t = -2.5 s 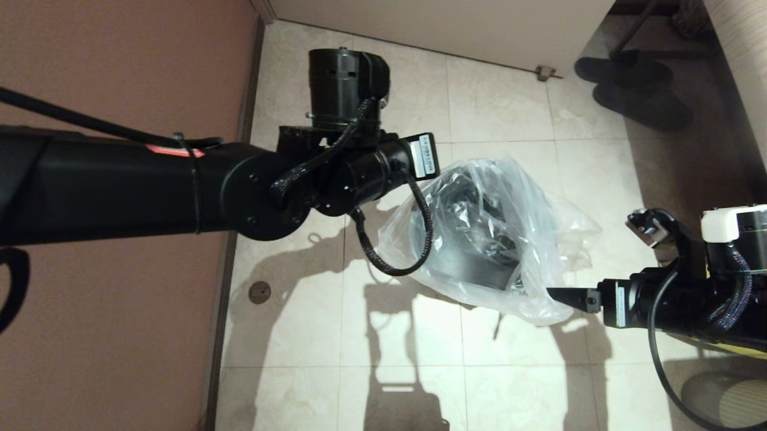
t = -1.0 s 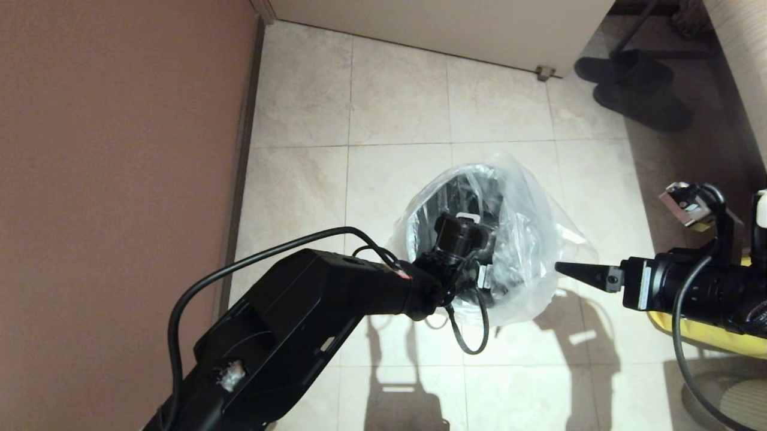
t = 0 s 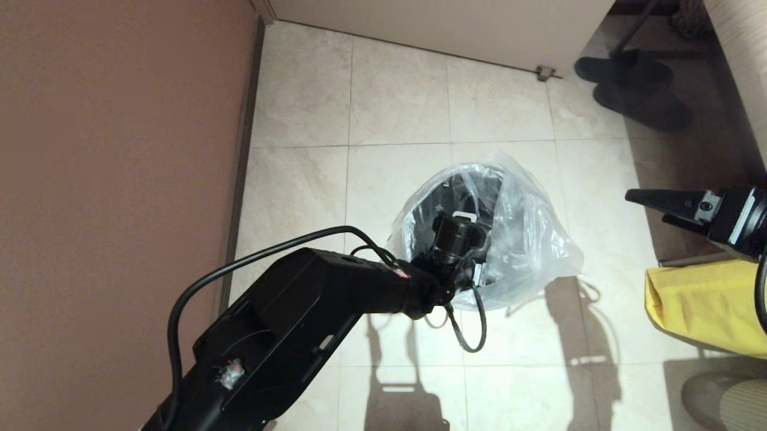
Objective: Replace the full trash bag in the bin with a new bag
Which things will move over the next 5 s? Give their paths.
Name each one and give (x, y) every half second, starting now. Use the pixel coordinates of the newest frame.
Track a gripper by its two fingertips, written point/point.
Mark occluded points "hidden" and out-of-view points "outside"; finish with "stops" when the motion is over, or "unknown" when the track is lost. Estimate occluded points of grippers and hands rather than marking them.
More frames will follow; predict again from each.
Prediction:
robot's left gripper: (470, 260)/(470, 260) (485, 237)/(486, 237) (488, 223)/(489, 223) (474, 229)/(476, 229) (434, 228)/(435, 228) (377, 250)/(378, 250) (325, 266)/(326, 266) (297, 277)/(298, 277) (299, 275)/(301, 275) (306, 277)/(307, 277) (309, 279)/(310, 279)
robot's right gripper: (625, 192)/(665, 215) (622, 232)/(663, 250) (619, 256)/(660, 271) (615, 281)/(658, 292) (609, 293)/(642, 297) (610, 296)/(611, 296) (575, 282)/(586, 281) (552, 269)/(587, 264) (540, 259)/(557, 258) (569, 282)/(570, 282) (549, 264)/(550, 264)

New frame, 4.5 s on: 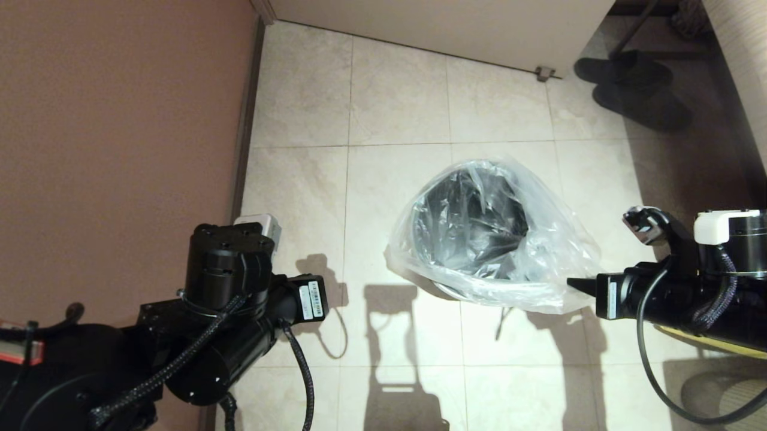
clear plastic trash bag: (494, 238) (489, 229) (488, 230) (489, 230) (489, 230) (489, 230) (489, 230) (489, 230) (488, 231) (484, 230) (475, 231)
robot's left gripper: (305, 276)/(306, 276) (309, 279)/(310, 279) (313, 281)/(314, 281) (314, 281)/(315, 281) (315, 282)/(316, 282) (317, 285)/(318, 285) (320, 286)/(321, 286) (324, 289)/(325, 289) stops
robot's right gripper: (569, 280)/(570, 280) (550, 265)/(551, 265) (540, 263)/(547, 262) (557, 273)/(592, 271) (588, 252)/(630, 268) (597, 197)/(619, 255) (607, 205)/(625, 271) (578, 224)/(598, 285) (567, 253)/(571, 264) (538, 255)/(538, 256) (508, 259)/(508, 260)

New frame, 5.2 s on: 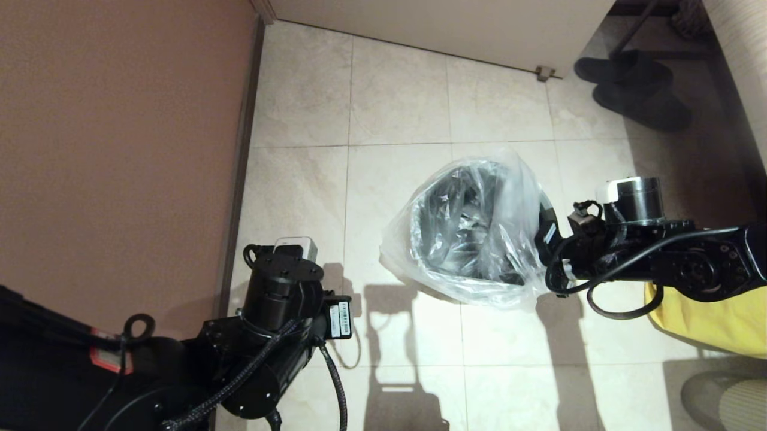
clear plastic trash bag: (471, 231) (471, 230) (471, 230) (473, 230) (473, 230) (473, 231) (473, 231) (473, 231) (475, 230) (485, 226) (491, 230)
robot's left gripper: (328, 293)/(329, 293) (332, 293)/(333, 293) (332, 292)/(334, 292) (331, 281)/(332, 281) (328, 279)/(329, 279) (328, 287)/(330, 287) (303, 281)/(304, 281) (287, 285)/(288, 285) stops
robot's right gripper: (504, 258)/(505, 259) (518, 256)/(519, 257) (519, 238)/(538, 266) (569, 225)/(596, 270) (599, 251)/(612, 265) (585, 290)/(586, 290) (562, 267)/(589, 259) (530, 287)/(564, 265) (525, 257)/(526, 256) (565, 236)/(565, 235) (575, 253)/(576, 253)

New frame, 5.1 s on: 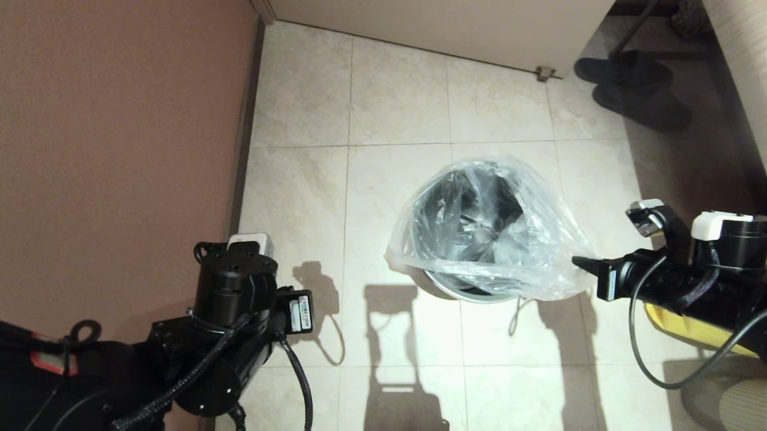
robot's left gripper: (286, 289)/(288, 289) (290, 288)/(292, 288) (305, 276)/(306, 276) (320, 267)/(321, 267) (341, 239)/(342, 239) (357, 191)/(358, 190) (417, 177)/(418, 177) (469, 213)/(470, 213) (484, 248)/(485, 248) (491, 262)/(492, 262) (488, 291)/(489, 291)
robot's right gripper: (574, 258)/(575, 258) (567, 273)/(568, 272) (561, 288)/(579, 284) (581, 303)/(616, 296) (607, 305)/(608, 305) (601, 313)/(602, 313) (595, 315)/(596, 315) (594, 314)/(595, 314) (594, 309)/(595, 309) (583, 308)/(611, 299) (575, 294)/(614, 283)

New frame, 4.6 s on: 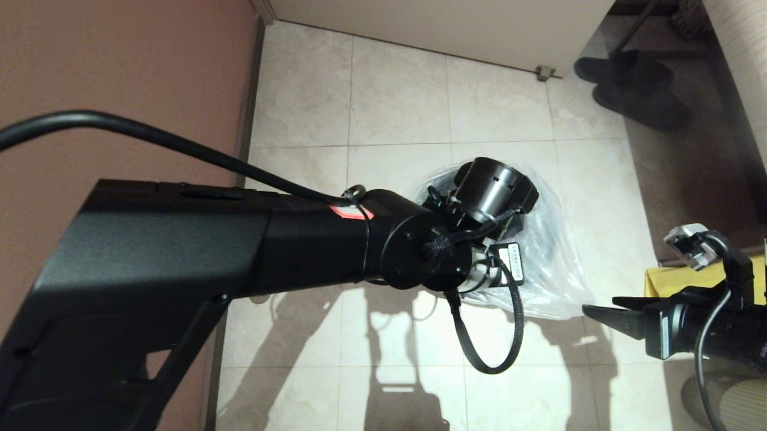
clear plastic trash bag: (493, 241) (488, 241) (483, 241) (478, 240) (480, 237) stops
robot's left gripper: (492, 271)/(493, 271) (486, 294)/(487, 294) (478, 299)/(479, 299) (471, 293)/(472, 293) (480, 287)/(481, 287) (478, 285)/(479, 285) (472, 287)/(474, 287) (466, 288)/(467, 288) (462, 289)/(463, 289) (456, 284)/(457, 284) (448, 280)/(449, 280)
robot's right gripper: (583, 307)/(614, 297) (570, 290)/(610, 280) (554, 278)/(571, 272) (533, 276)/(534, 275) (539, 278)/(540, 277) (545, 280)/(546, 280) (543, 281)/(544, 281) (533, 281)/(534, 281) (541, 271)/(541, 270) (561, 276)/(561, 276) (567, 263)/(568, 263)

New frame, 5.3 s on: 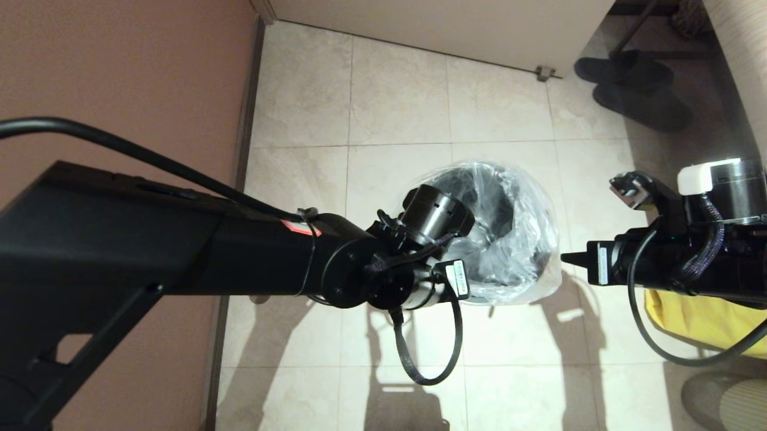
robot's left gripper: (443, 286)/(444, 286) (436, 283)/(437, 283) (422, 251)/(423, 251) (436, 226)/(437, 225) (447, 225)/(448, 225) (444, 251)/(445, 251) (443, 252)/(443, 252) (427, 253)/(428, 252) (412, 268)/(448, 257) (414, 263)/(438, 255) (426, 256)/(427, 256)
robot's right gripper: (564, 257)/(565, 257) (572, 274)/(573, 274) (598, 296)/(599, 296) (605, 302)/(607, 302) (605, 305)/(606, 305) (605, 306)/(606, 306) (609, 311)/(610, 311) (612, 323)/(614, 323) (615, 326)/(617, 326) stops

